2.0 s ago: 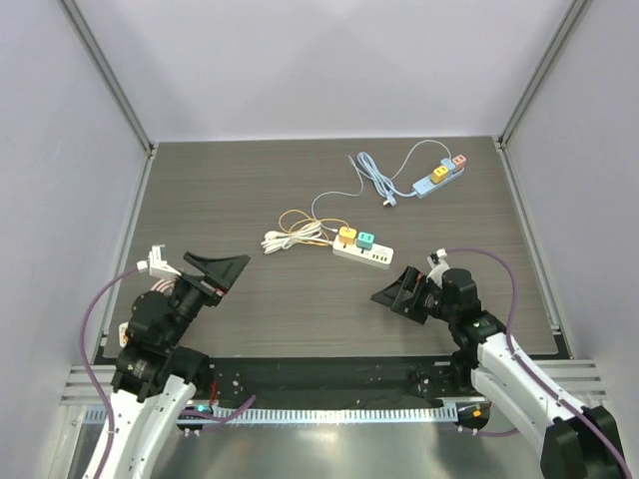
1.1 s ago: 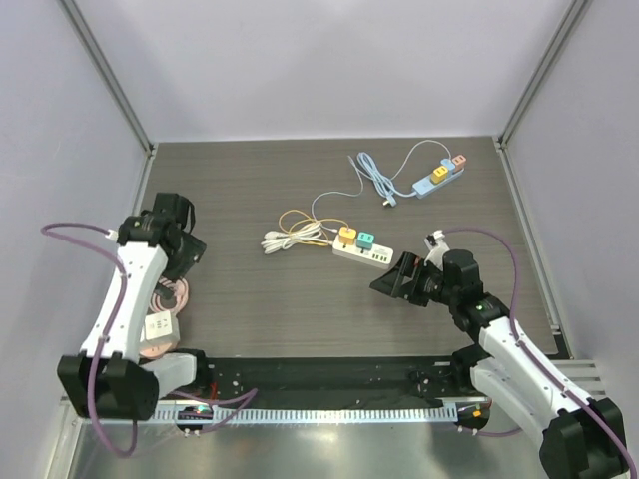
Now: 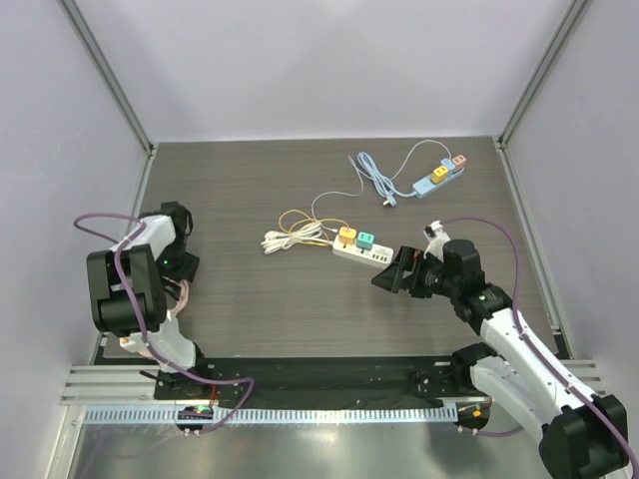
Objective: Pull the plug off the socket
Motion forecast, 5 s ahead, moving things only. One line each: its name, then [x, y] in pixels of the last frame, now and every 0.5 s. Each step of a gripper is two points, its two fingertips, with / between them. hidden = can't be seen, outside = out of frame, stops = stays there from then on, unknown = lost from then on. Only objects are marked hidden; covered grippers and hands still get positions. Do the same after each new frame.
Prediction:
round pink socket: [155, 343] [155, 342] [155, 342] hidden [156, 340] [163, 331] [190, 296] [199, 284] stops
plain white cube plug: [161, 328] [161, 327] [161, 327] [163, 325] [164, 323] [169, 317] [195, 282] [205, 272] stops
white cube plug with orange print: [132, 337] [133, 336] [133, 336] hidden [134, 336] [141, 326] [169, 286] [179, 274] stops
robot's left gripper: [177, 299]/[188, 281] [190, 280]/[191, 279] [201, 260]/[214, 250] [164, 283]/[181, 261] [163, 288]/[174, 276] [177, 274]/[184, 268] [217, 238]/[231, 227] [182, 229]/[202, 212] [177, 263]/[181, 257] [176, 273]/[176, 272] [176, 272]/[176, 271]
robot's right gripper: [374, 279]/[397, 283] [374, 278]/[398, 283] [374, 277]/[399, 282] [371, 280]/[395, 284] [370, 281]/[393, 285] [371, 281]/[394, 285] [371, 279]/[395, 285] [345, 259]/[369, 262] [241, 255]/[262, 257] [214, 263]/[232, 268] [206, 269]/[223, 275]

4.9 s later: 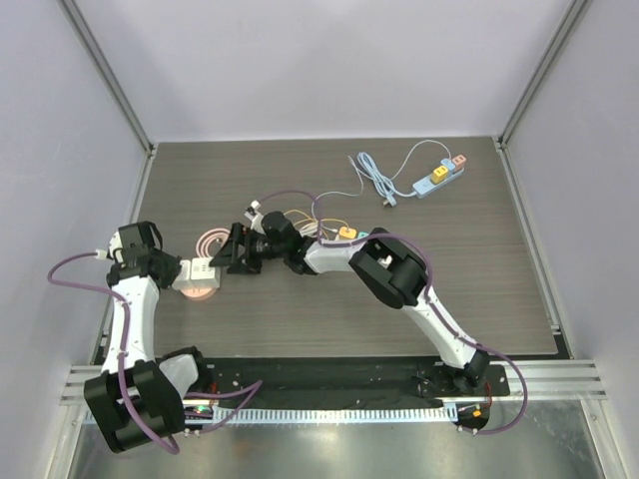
round pink socket: [199, 284] [197, 284] [196, 284] [199, 282] [201, 280] [204, 278] [209, 275] stops
plain white cube plug: [205, 272] [204, 273] [203, 273] [205, 270] [207, 268] [210, 266] [213, 263] stops
white cube plug with orange print: [179, 274] [178, 274] [177, 274] [180, 272] [182, 270] [185, 268] [188, 266] stops
robot's left gripper: [176, 272]/[176, 271] [174, 272]/[174, 271] [174, 272]/[174, 271] [178, 268]/[179, 267] [184, 264]/[184, 264] [184, 264]/[185, 263] [187, 264]/[187, 264] [189, 261]/[189, 260] [192, 261]/[192, 261] [195, 261]/[195, 261] [199, 261]/[200, 260]
robot's right gripper: [210, 266]/[227, 272] [201, 276]/[216, 281] [201, 275]/[214, 282] [206, 269]/[217, 278] [212, 264]/[220, 275] [215, 264]/[222, 275] [215, 260]/[227, 266] [219, 261]/[227, 271] stops

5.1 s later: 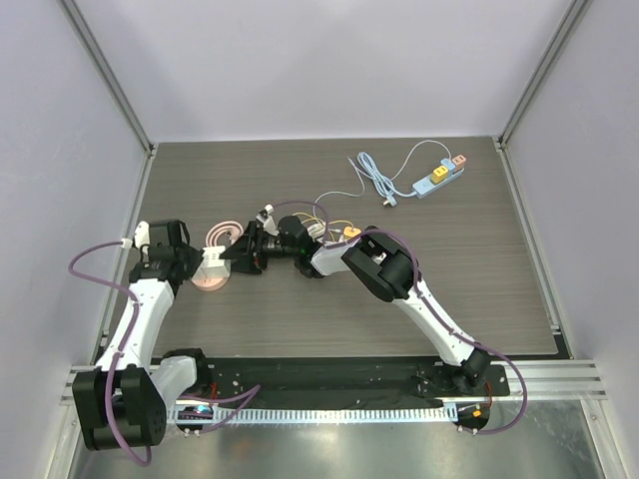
robot's left gripper: [199, 261]/[199, 261] [183, 282]/[196, 262] [189, 290]/[200, 268] [190, 283]/[197, 267] [190, 274]/[195, 264] [190, 279]/[196, 267] [186, 279]/[196, 263] [187, 276]/[197, 261] [185, 277]/[194, 263] [185, 278]/[194, 265] [187, 286]/[195, 274]
robot's right gripper: [221, 258]/[228, 269] [225, 263]/[232, 272] [225, 265]/[234, 271] [226, 264]/[233, 273] [226, 257]/[230, 268] [232, 269]/[233, 270] [225, 258]/[240, 265] [218, 260]/[236, 268] [213, 261]/[231, 270] [214, 260]/[226, 269] [214, 255]/[222, 268]

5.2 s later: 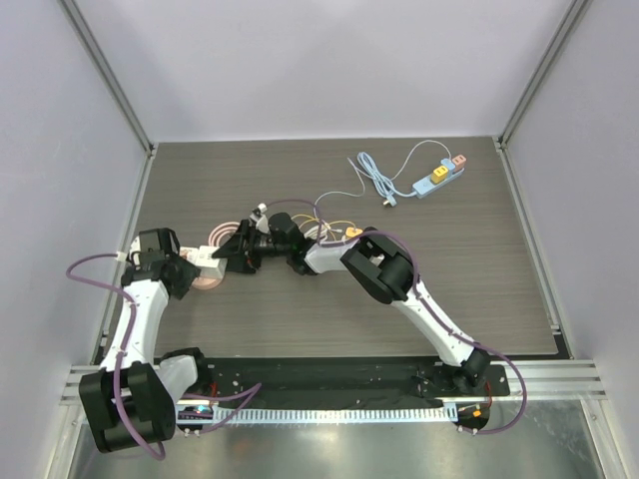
plain white cube plug: [211, 262] [210, 259] [212, 258] [210, 253] [221, 251] [240, 251] [303, 300] [329, 318] [332, 311] stops
robot's left gripper: [187, 287]/[195, 275] [194, 285]/[197, 280] [197, 284]/[199, 279] [199, 287]/[201, 280] [196, 291]/[200, 283] [193, 275]/[201, 262] [202, 267]/[213, 255] [198, 263]/[212, 248] [190, 260]/[207, 242] [174, 261]/[199, 243] [174, 271]/[201, 260]
robot's right gripper: [214, 258]/[223, 268] [213, 253]/[222, 265] [216, 252]/[224, 265] [215, 251]/[223, 264] [214, 245]/[221, 258] [240, 251]/[255, 252] [313, 320]/[327, 303] [328, 325]/[335, 302] [302, 309]/[316, 277] [262, 274]/[284, 251] [276, 309]/[295, 289]

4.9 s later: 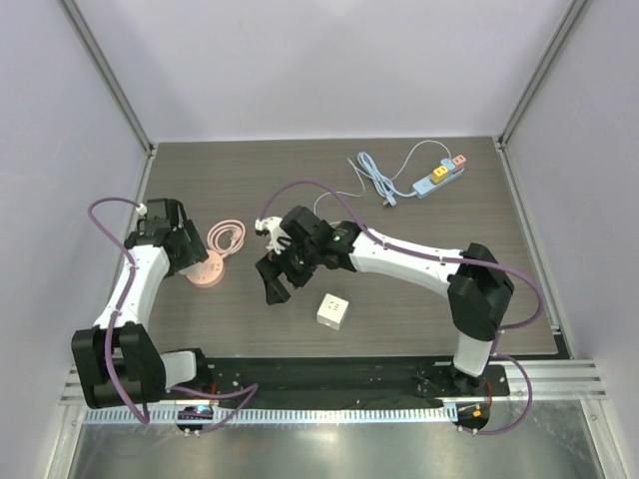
round pink socket: [206, 270] [206, 270] [207, 269] [210, 270] [211, 279] [213, 281] [213, 281] [210, 283] [207, 285] stops
white cube plug with orange print: [186, 260] [188, 260] [189, 260] [192, 262] [192, 272] [195, 275] [196, 278] [199, 273] [204, 267] [211, 259] [239, 250]
robot's left gripper: [174, 272]/[201, 260] [177, 271]/[205, 263] [177, 263]/[204, 257] [185, 265]/[209, 258] [182, 278]/[205, 268] [184, 280]/[207, 269] [188, 284]/[210, 274] [188, 285]/[209, 277] [193, 269]/[213, 259] [198, 268]/[217, 256] [235, 263]/[248, 251]
robot's right gripper: [269, 300]/[288, 279] [274, 310]/[290, 290] [272, 310]/[288, 291] [263, 304]/[281, 288] [235, 263]/[248, 263] [224, 274]/[238, 276] [217, 277]/[225, 277] [218, 278]/[227, 278] [212, 282]/[222, 282] [208, 280]/[226, 278] [238, 241]/[260, 243]

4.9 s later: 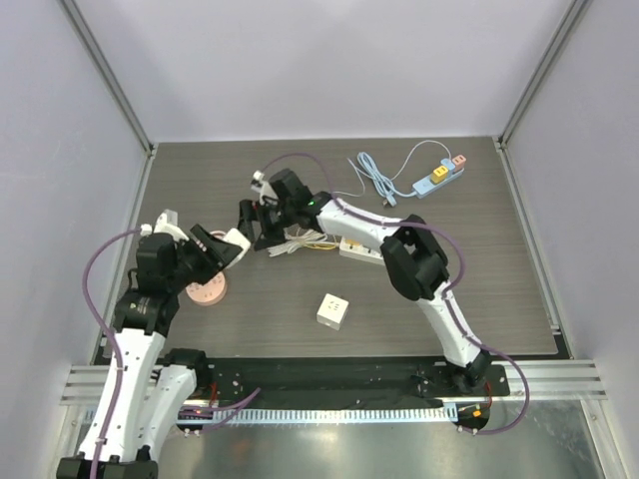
white cube plug with orange print: [233, 246] [284, 276] [299, 285] [310, 294] [305, 300] hidden hidden [301, 307] stops
robot's left gripper: [227, 261]/[241, 248] [281, 292]/[295, 281] [297, 300]/[310, 290] [308, 306]/[328, 302] [292, 309]/[312, 305] [291, 316]/[312, 312] [287, 316]/[315, 311] [304, 268]/[326, 266] [335, 240]/[352, 238] [343, 230]/[354, 232] [344, 243]/[361, 248]
robot's right gripper: [232, 249]/[254, 249] [293, 211]/[317, 213] [321, 237]/[346, 240] [325, 241]/[350, 242] [327, 244]/[353, 245] [336, 237]/[361, 239] [348, 233]/[373, 237] [371, 231]/[398, 239] [370, 237]/[399, 244] [378, 239]/[402, 245] [384, 244]/[402, 250]

